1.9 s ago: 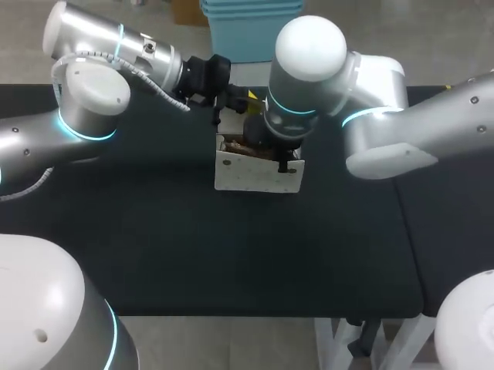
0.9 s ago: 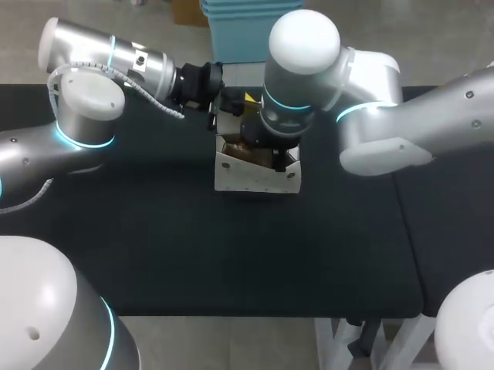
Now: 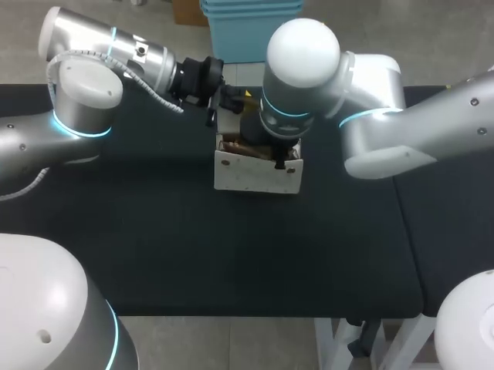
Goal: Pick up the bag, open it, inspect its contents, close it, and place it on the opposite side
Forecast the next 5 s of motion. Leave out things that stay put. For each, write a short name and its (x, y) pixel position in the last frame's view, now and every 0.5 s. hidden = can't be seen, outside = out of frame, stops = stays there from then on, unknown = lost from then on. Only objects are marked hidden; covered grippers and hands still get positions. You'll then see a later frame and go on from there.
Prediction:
white handbag: (259, 150) (259, 144) (256, 152) (253, 159) (252, 162) (253, 163) stops
robot's left gripper: (252, 104) (255, 98) (253, 110) (248, 121) (248, 129) (250, 128) (253, 128) (253, 130) (251, 134) (246, 143) (240, 132)
robot's right gripper: (277, 145) (281, 132) (283, 150) (277, 161) (273, 179) (280, 181) (280, 181) (277, 178) stops

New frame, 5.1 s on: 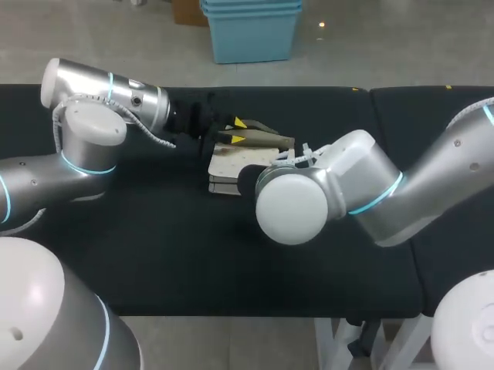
robot's left gripper: (240, 132) (241, 136) (241, 137) (238, 151) (238, 157) (237, 157) (239, 158) (243, 157) (241, 154) (234, 152) (237, 157)

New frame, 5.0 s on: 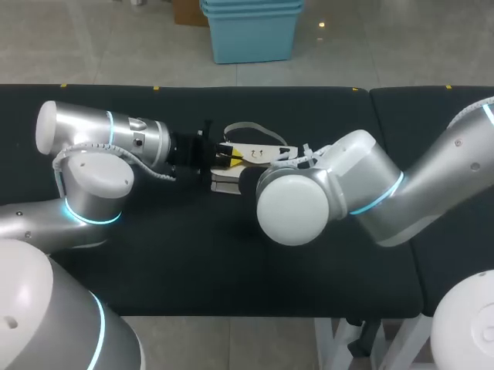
robot's left gripper: (237, 157) (238, 155) (240, 151) (232, 143) (219, 134) (215, 129) (218, 123) (214, 126) (205, 132) (207, 131) (205, 141)
robot's right gripper: (278, 177) (278, 177) (277, 177) (277, 169) (292, 151) (296, 139) (297, 138) (306, 134) (315, 136) (311, 138) (313, 151)

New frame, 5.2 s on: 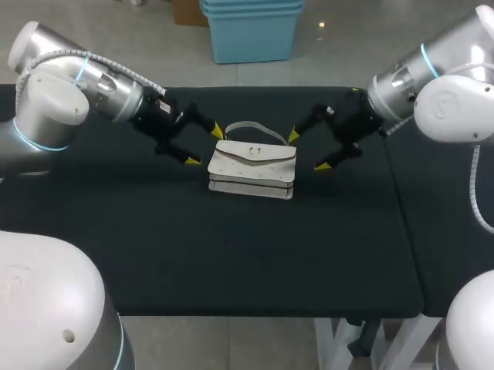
white handbag: (252, 169) (252, 169) (252, 169) (255, 169) (254, 169) (254, 169) (254, 168) (254, 168) (254, 166) (265, 162) (280, 158)
robot's left gripper: (206, 146) (211, 147) (218, 147) (223, 150) (223, 151) (223, 152) (219, 147) (200, 142) (189, 143) (181, 139) (178, 131)
robot's right gripper: (308, 153) (298, 155) (295, 158) (291, 163) (292, 167) (292, 166) (295, 163) (301, 169) (294, 170) (311, 161) (324, 152)

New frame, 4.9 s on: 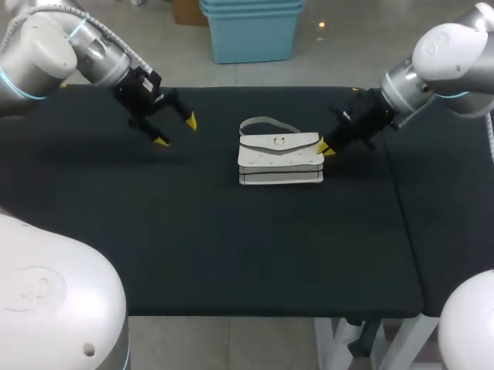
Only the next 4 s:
white handbag: (280, 158) (280, 158) (280, 159) (280, 159) (306, 147) (331, 136) (362, 123) (390, 110) (397, 106)
robot's left gripper: (178, 132) (178, 131) (177, 127) (174, 127) (163, 118) (154, 110) (142, 105) (128, 97) (121, 96)
robot's right gripper: (324, 152) (324, 152) (324, 155) (320, 155) (350, 140) (378, 126) (406, 115) (428, 106) (439, 100)

